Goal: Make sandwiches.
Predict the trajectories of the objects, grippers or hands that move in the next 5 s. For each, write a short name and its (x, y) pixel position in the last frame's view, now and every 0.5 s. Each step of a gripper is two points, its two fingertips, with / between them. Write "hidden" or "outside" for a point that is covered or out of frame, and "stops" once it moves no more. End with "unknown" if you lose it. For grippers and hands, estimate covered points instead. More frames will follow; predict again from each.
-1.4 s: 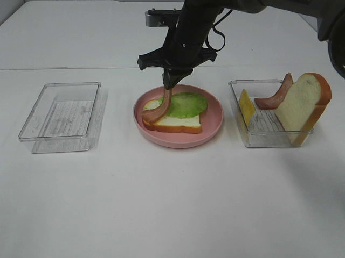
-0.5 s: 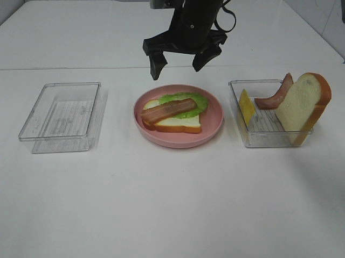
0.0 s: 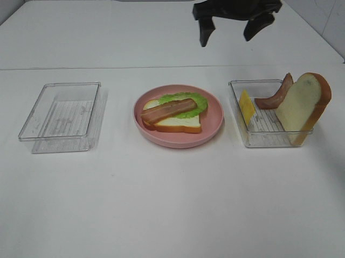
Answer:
black robot gripper: (203, 47)/(247, 41) (224, 59)/(266, 53) (244, 71)/(284, 65) (263, 82)/(301, 77) (266, 83)/(299, 78) (268, 84)/(298, 79) (270, 85)/(297, 80) (273, 85)/(295, 81) (274, 85)/(295, 82) (275, 85)/(295, 82) (279, 85)/(293, 83)

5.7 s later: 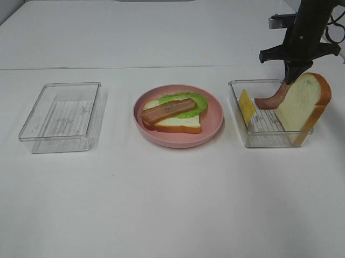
dark reddish bacon strip: (278, 97) (277, 91) (277, 56) (229, 30) (155, 54) (164, 83) (173, 100) (181, 105) stops
black robot gripper: (287, 84)/(289, 84) (287, 76)/(290, 75) (280, 40)/(283, 39) (230, 9)/(233, 9) (153, 35)/(157, 35) (163, 66)/(166, 65) (171, 83)/(180, 81) (175, 87)/(197, 83) (168, 66)/(208, 61) (189, 44)/(231, 39) (230, 87)/(272, 83)

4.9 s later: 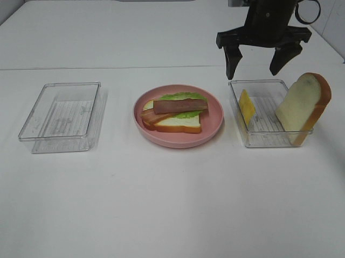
yellow cheese slice: (247, 108) (247, 108) (247, 108) (247, 108) (246, 108) (235, 83) (212, 52) (165, 79) (166, 98) (175, 108) (177, 111)
black robot gripper: (230, 80)/(273, 75) (228, 108)/(269, 103) (230, 114)/(258, 111) (235, 113)/(254, 109) (240, 113)/(250, 109) (232, 87)/(236, 84) (210, 52)/(214, 50) (166, 78)/(172, 77) (169, 98)/(176, 96) (181, 102)/(193, 102) (188, 86)/(219, 91)

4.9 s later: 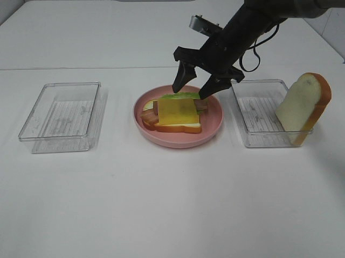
white bread slice: (303, 108) (303, 108) (303, 108) (303, 108) (303, 108) (302, 108) (309, 87) (265, 60) (202, 72) (174, 87) (174, 97)
black robot gripper: (175, 92)/(202, 99) (225, 68)/(266, 69) (251, 70)/(297, 71) (266, 85)/(313, 87) (281, 100)/(328, 104) (296, 104)/(323, 99) (306, 83)/(328, 76) (264, 54)/(287, 53) (203, 65)/(226, 69) (176, 81)/(197, 85) (175, 90)/(196, 94)

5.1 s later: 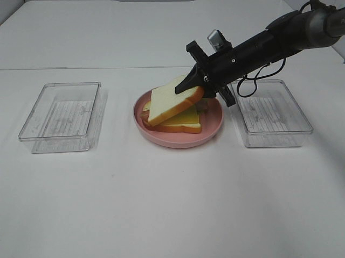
white bread slice: (175, 101) (179, 104) (182, 108) stops
black robot gripper: (176, 93)/(197, 97) (176, 88)/(208, 105) (204, 85)/(234, 96) (250, 65)/(287, 68) outside outside outside outside outside outside outside

